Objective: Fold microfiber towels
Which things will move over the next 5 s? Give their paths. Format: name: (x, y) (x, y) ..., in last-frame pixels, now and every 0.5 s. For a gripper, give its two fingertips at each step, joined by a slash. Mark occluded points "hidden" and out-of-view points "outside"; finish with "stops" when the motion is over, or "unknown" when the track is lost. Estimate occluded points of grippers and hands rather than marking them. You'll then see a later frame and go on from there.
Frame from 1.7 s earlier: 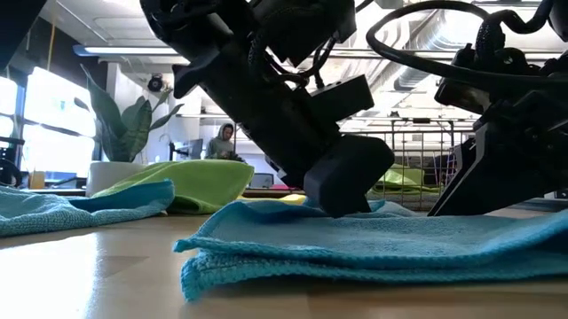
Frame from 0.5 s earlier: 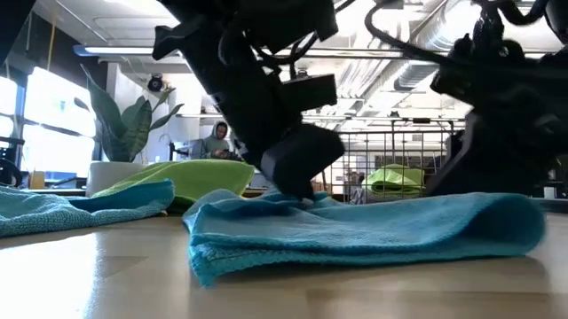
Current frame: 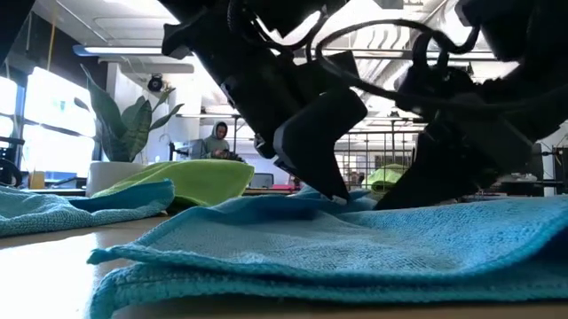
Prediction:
robot's left gripper: (342, 201)/(342, 201) (333, 198)/(340, 204) (335, 202)/(336, 202) (278, 203)/(278, 203) (231, 195)/(231, 196) (226, 185)/(227, 196) (205, 172)/(201, 182) (222, 122)/(190, 132) (132, 160)/outside (201, 195)/(113, 274) (234, 221)/(157, 301)
robot's right gripper: (375, 214)/(377, 215) (379, 219)/(380, 219) (380, 220)/(381, 220) (384, 225)/(385, 224) (387, 227)/(389, 226) (389, 227)/(389, 225) (442, 196)/(424, 201) outside/(527, 70) outside outside outside/(526, 215)

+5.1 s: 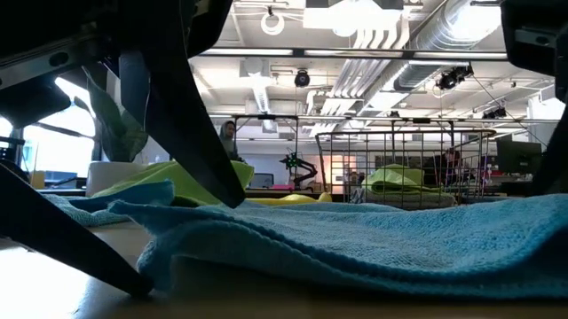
blue microfiber towel: (364, 242) (361, 229) (361, 212) (366, 184) (355, 191) (337, 195) (319, 198) (311, 203) (306, 203) (308, 206) (317, 210)
robot's left gripper: (237, 223)/(161, 302) (206, 253)/(202, 256) (200, 185)/(199, 185) (248, 123)/(248, 123) (250, 148)/(250, 148) (251, 167)/(251, 167) (245, 179)/(245, 179) (238, 185)/(238, 186) (240, 170)/(238, 180) (225, 167)/(222, 179) (209, 172)/(201, 182)
robot's right gripper: outside/(513, 209) (555, 258)/(539, 248) outside (550, 208)/(550, 207) (515, 204)/(515, 204) (433, 180)/(433, 180) (370, 183)/(370, 183) (362, 199)/(362, 198) (369, 195)/(369, 189) (342, 164)/(343, 165) (332, 202)/(331, 201)

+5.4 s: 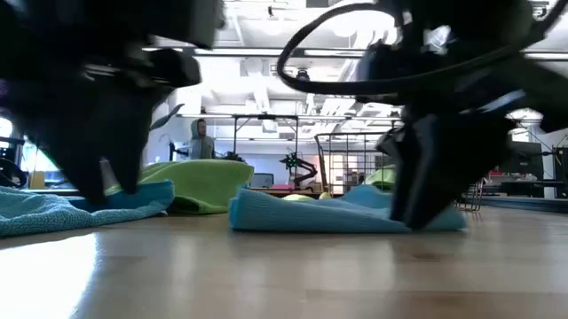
blue microfiber towel: (344, 214) (373, 216) (394, 219) (381, 222) (367, 226) (362, 228) (362, 228) (362, 228) (362, 228) (362, 228) (404, 237)
robot's left gripper: (126, 191)/(101, 201) (193, 179)/(175, 191) (310, 196)/(311, 202) (289, 223)/(289, 227) (282, 140)/(279, 136) (295, 173)/(297, 161) (293, 185)/(300, 169) (291, 187)/(303, 167) (280, 199)/(305, 175) (290, 227)/(324, 194) (301, 238)/(340, 194)
robot's right gripper: (418, 231)/(403, 229) (451, 135)/(444, 145) (430, 201)/(441, 205) (402, 202)/(411, 197) (419, 148)/(420, 148) (429, 131)/(429, 130) (433, 141)/(431, 139) (471, 157)/(463, 158) stops

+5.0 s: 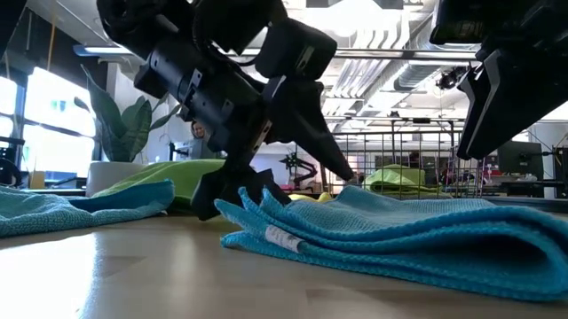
blue microfiber towel: (404, 237) (404, 237) (404, 238) (404, 241) (359, 241) (321, 211) (313, 181) (319, 167) (331, 162) (340, 161) (338, 164)
robot's left gripper: (301, 238)/(340, 194) (311, 232)/(345, 194) (323, 220)/(331, 210) (329, 210)/(330, 209) (311, 177)/(311, 177) (285, 173)/(285, 173) (294, 146)/(294, 146) (302, 121)/(302, 121) (323, 110)/(323, 110) (323, 114)/(323, 114) (325, 119)/(325, 119)
robot's right gripper: (471, 157)/(462, 158) (471, 157)/(462, 158) (471, 157)/(462, 158) (464, 155)/(456, 155) (411, 119)/(410, 130) (364, 126)/(368, 131) (357, 58)/(352, 64) (345, 62)/(339, 75) (333, 81)/(327, 104) (338, 118)/(339, 132) (349, 134)/(350, 138)

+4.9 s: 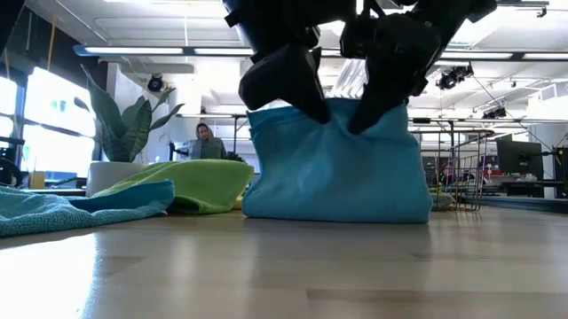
blue microfiber towel: (338, 164) (338, 163) (359, 147) (391, 131) (381, 139) (383, 153) (385, 166) (384, 175) (382, 177) stops
robot's left gripper: (324, 119)/(324, 119) (327, 115)/(327, 116) (342, 75)/(343, 80) (326, 74)/(328, 79) (326, 71)/(328, 75) (321, 68)/(322, 73) (317, 71)/(318, 76) (305, 81)/(306, 86) (288, 86)/(289, 91) (286, 91)/(287, 96) (286, 91)/(287, 96)
robot's right gripper: (350, 133)/(351, 139) (353, 137)/(353, 137) (375, 114)/(375, 114) (392, 102)/(392, 102) (378, 129)/(378, 129) (387, 157)/(387, 157) (390, 158)/(392, 157) (383, 118)/(385, 120) (407, 148)/(403, 147) (405, 182)/(400, 179) (404, 184)/(399, 181)

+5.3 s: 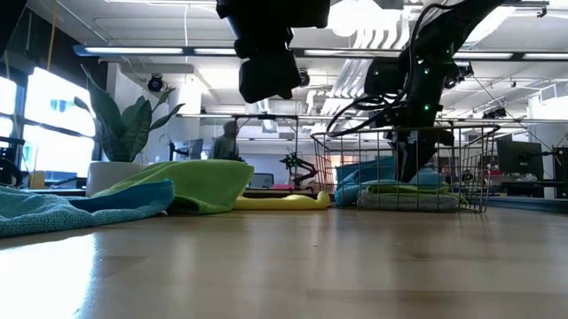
blue microfiber towel: (386, 181) (387, 180) (387, 179) (386, 179) (386, 179) (388, 179) (396, 176) (401, 178) (399, 184) stops
robot's left gripper: (286, 91)/(287, 96) (286, 91)/(287, 96) (285, 93)/(285, 97) (284, 93)/(284, 98) (283, 98)/(284, 102) (281, 98)/(282, 102) (281, 97)/(281, 102) (278, 98)/(278, 102) (267, 70)/(268, 74) (202, 55)/(203, 58) (178, 42)/(178, 45)
robot's right gripper: (404, 183)/(399, 181) (405, 187)/(405, 187) (415, 158)/(415, 158) (437, 178)/(428, 176) (419, 189)/(413, 183) (420, 184)/(419, 183) (432, 160)/(432, 161) (434, 160)/(431, 160) (384, 158)/(382, 158) (386, 170)/(385, 172) (382, 179)/(382, 178)

